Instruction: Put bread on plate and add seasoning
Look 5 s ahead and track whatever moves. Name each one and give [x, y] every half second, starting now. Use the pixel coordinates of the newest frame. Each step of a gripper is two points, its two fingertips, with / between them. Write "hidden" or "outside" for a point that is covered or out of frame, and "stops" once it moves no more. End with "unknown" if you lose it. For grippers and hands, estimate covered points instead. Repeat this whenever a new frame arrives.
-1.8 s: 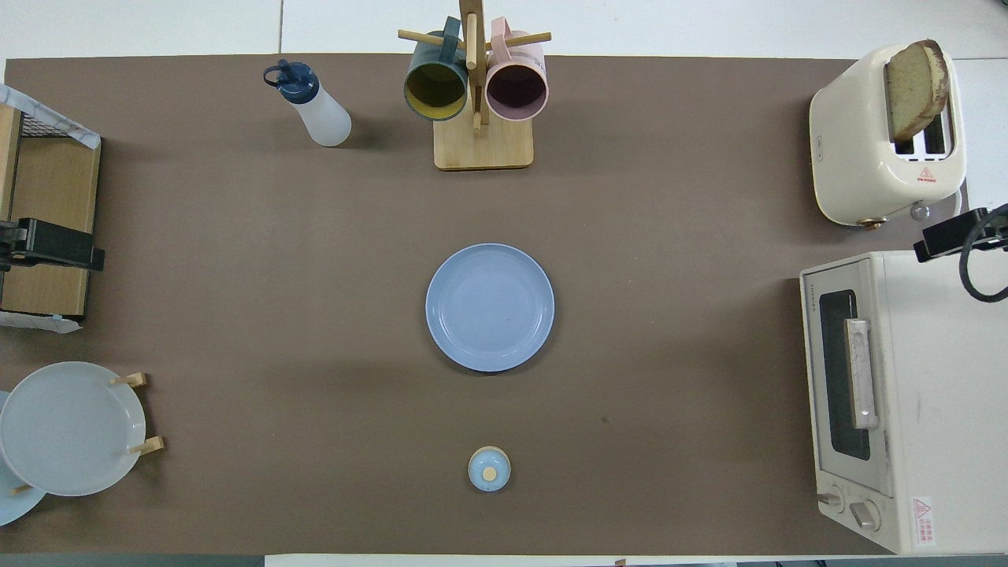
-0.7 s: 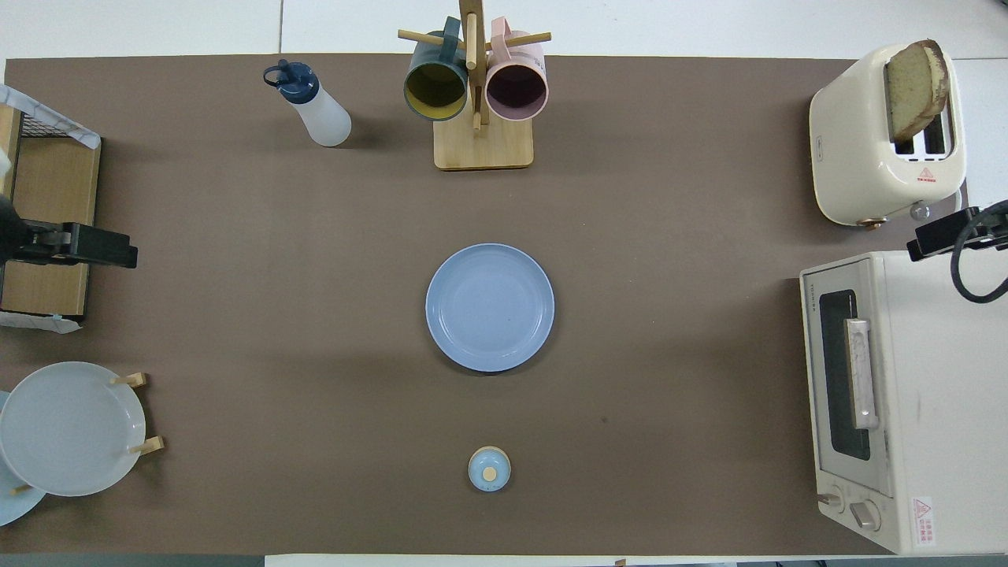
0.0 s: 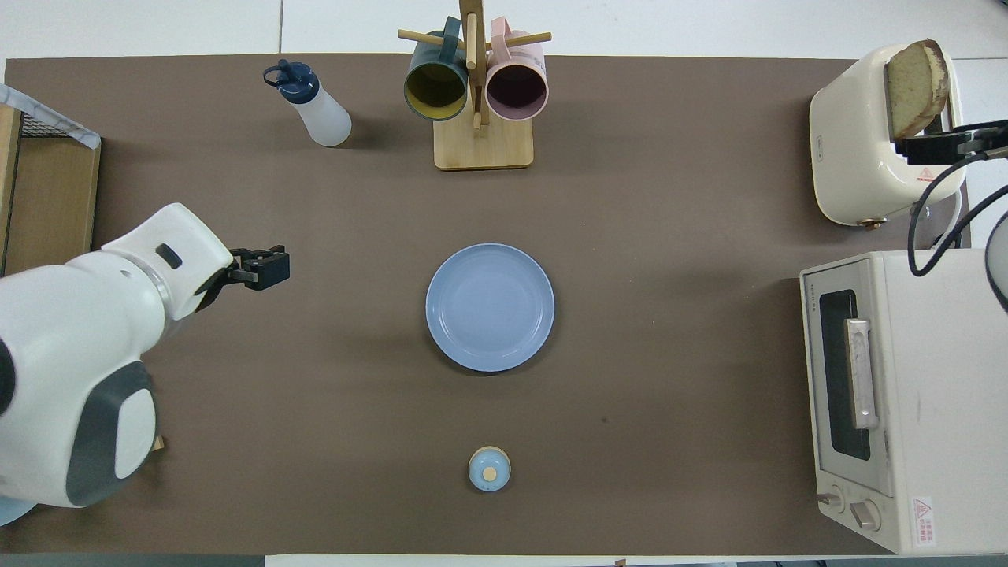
slice of bread: [917, 95] [917, 95] [915, 94] [908, 90] [866, 93] [762, 119] [657, 183] [519, 268] [477, 294] [486, 296] [499, 301]
robot's left gripper: [285, 249]/[215, 243] [343, 227]/[285, 223] [339, 187]/[283, 186] [349, 154]/[293, 153] [341, 130]/[285, 131] [340, 113]/[284, 115] [340, 102]/[284, 104] [341, 103]/[285, 106] [339, 101]/[283, 104] [334, 94]/[290, 97] [317, 82]/[289, 86]
robot's right gripper: [992, 115]/[908, 131] [980, 96]/[903, 104] [956, 84]/[915, 88] [950, 75]/[942, 76] [896, 60]/[890, 62] [783, 91]/[777, 94] [595, 196]/[590, 198] [503, 266]/[498, 267] [485, 288]/[480, 289] [499, 299]/[494, 300] [521, 305]/[492, 307]

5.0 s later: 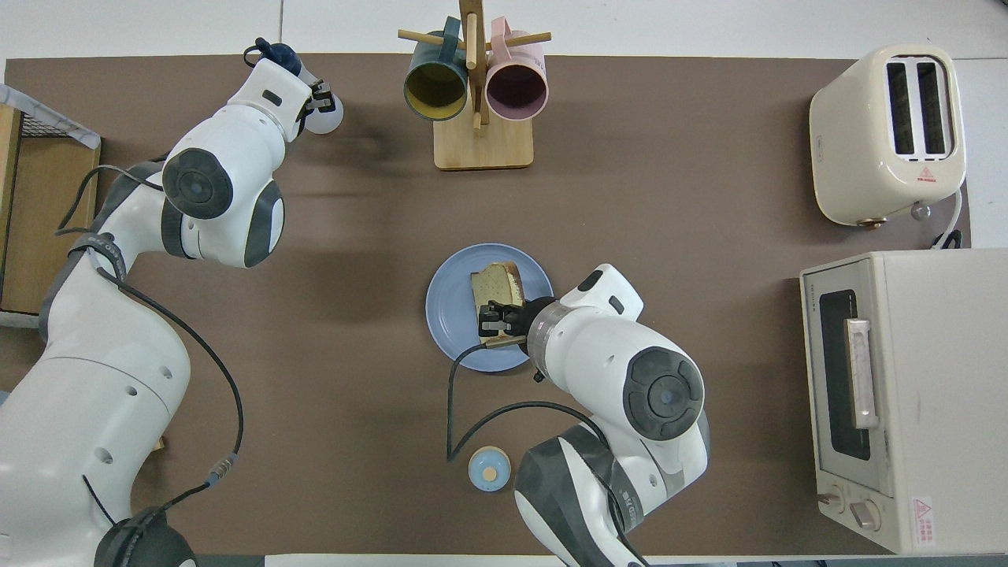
squeeze bottle with blue cap: [304, 91] [290, 89] [289, 138] [307, 247] [340, 341] [357, 368] [364, 376] stops
robot's left gripper: [317, 81]/[289, 85] [313, 81]/[290, 83] [290, 120]/[263, 109] [322, 272]/[305, 246] [337, 376]/[331, 344] [351, 401]/[346, 368] stops
robot's right gripper: [519, 305]/[492, 307] [563, 291]/[503, 290] [567, 269]/[497, 266] [556, 283]/[484, 260] [511, 316]/[443, 272] [431, 343]/[385, 316] [428, 354]/[382, 327] [429, 365]/[385, 339] [422, 363]/[389, 343] [415, 364]/[391, 350] [407, 360]/[397, 354]

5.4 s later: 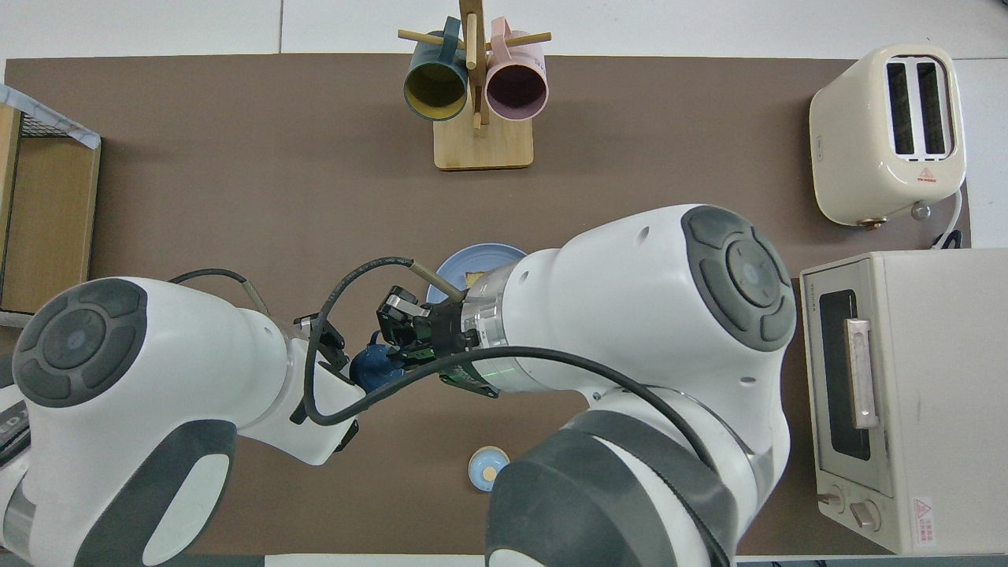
squeeze bottle with blue cap: [362, 375] [369, 363] [370, 361] [377, 372] [374, 379] [355, 363] [384, 343] [414, 325] [420, 313] stops
robot's left gripper: [357, 397]/[351, 365] [362, 390]/[354, 358] [366, 392]/[358, 359] [366, 405]/[359, 373] [362, 411]/[355, 379] [324, 387]/[313, 356] [338, 366]/[327, 336] [412, 334]/[406, 307] [398, 303]/[396, 276] [402, 307]/[408, 282] [409, 313]/[417, 289]
robot's right gripper: [408, 349]/[399, 341] [419, 329]/[411, 320] [421, 323]/[414, 314] [430, 280]/[425, 271] [444, 279]/[427, 247] [547, 294]/[484, 246] [771, 252]/[693, 247] [882, 241]/[800, 246] [890, 253]/[808, 259] [917, 270]/[834, 277] [930, 256]/[847, 268]

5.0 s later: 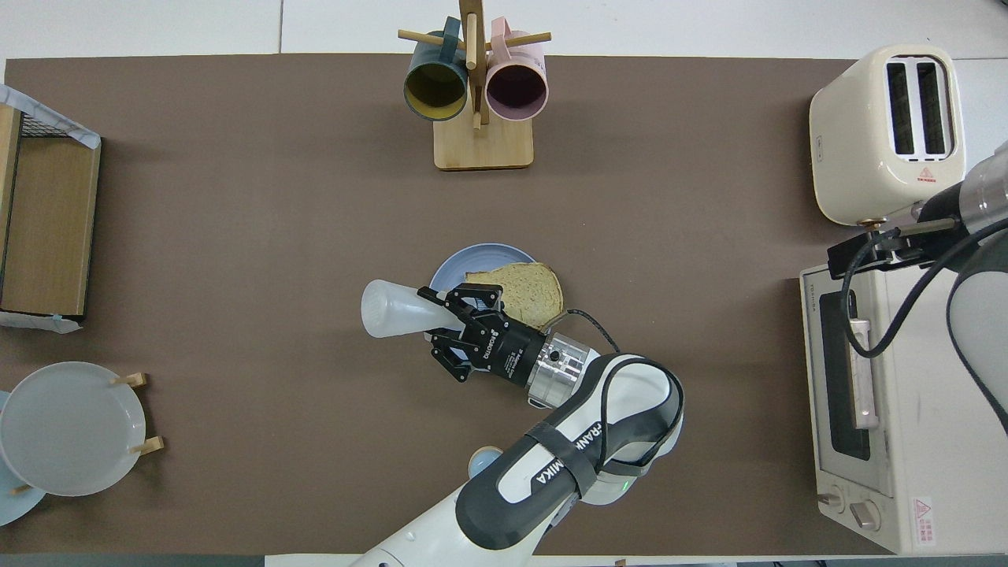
squeeze bottle with blue cap: [425, 313] [442, 323] [404, 282] [431, 298] [421, 286] [412, 273] [373, 256] hidden hidden [264, 129] [277, 123]
robot's left gripper: [409, 313]/[417, 289] [430, 322]/[439, 298] [389, 283]/[396, 258] [434, 310]/[445, 286] [395, 278]/[402, 254] [398, 272]/[405, 246] [384, 270]/[383, 243] [254, 213]/[233, 184] [256, 143]/[222, 131] [294, 127]/[265, 125] [295, 119]/[269, 119]
robot's right gripper: [929, 256]/[847, 267] [941, 255]/[858, 265] [948, 257]/[865, 265] stops

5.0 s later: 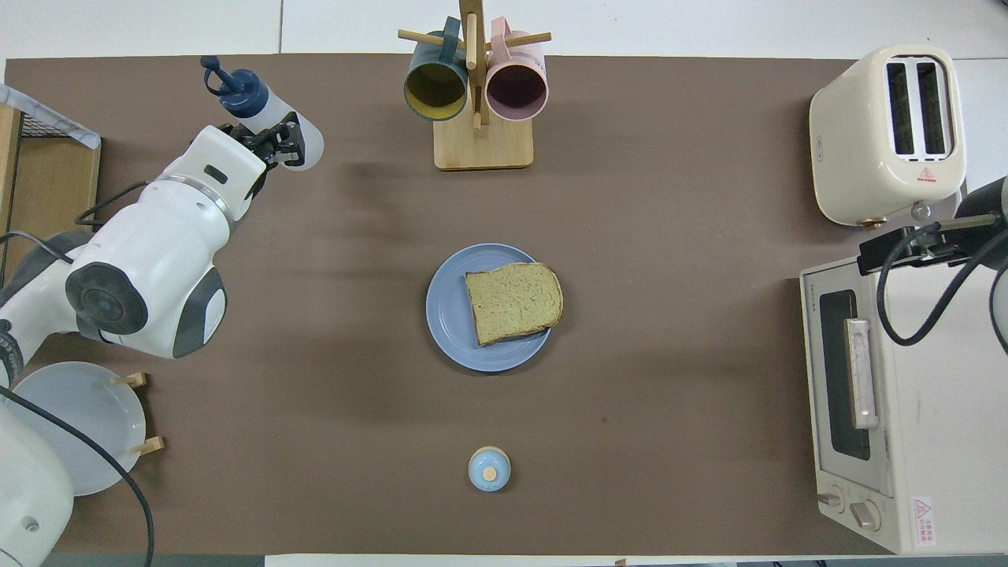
squeeze bottle with blue cap: [274, 121] [307, 148] [315, 153] stops
robot's left gripper: [292, 117]/[266, 117] [319, 141]/[296, 140] [327, 147]/[303, 143] [329, 147]/[305, 143] [340, 154]/[292, 146] [331, 160]/[275, 152] [339, 226]/[283, 218] [397, 224]/[332, 222] [341, 197]/[265, 200] [144, 233]/[59, 226] [119, 242]/[33, 237]

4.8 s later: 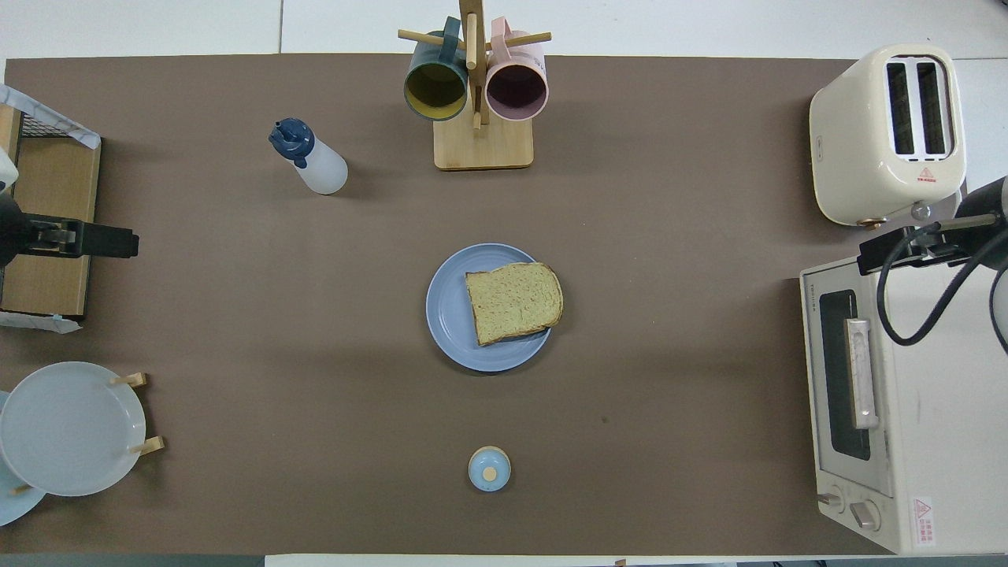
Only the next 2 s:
robot's left gripper: [126, 243]/[40, 236] [75, 249]/outside [84, 260]/outside [111, 260]/[25, 259] [103, 258]/[17, 256]

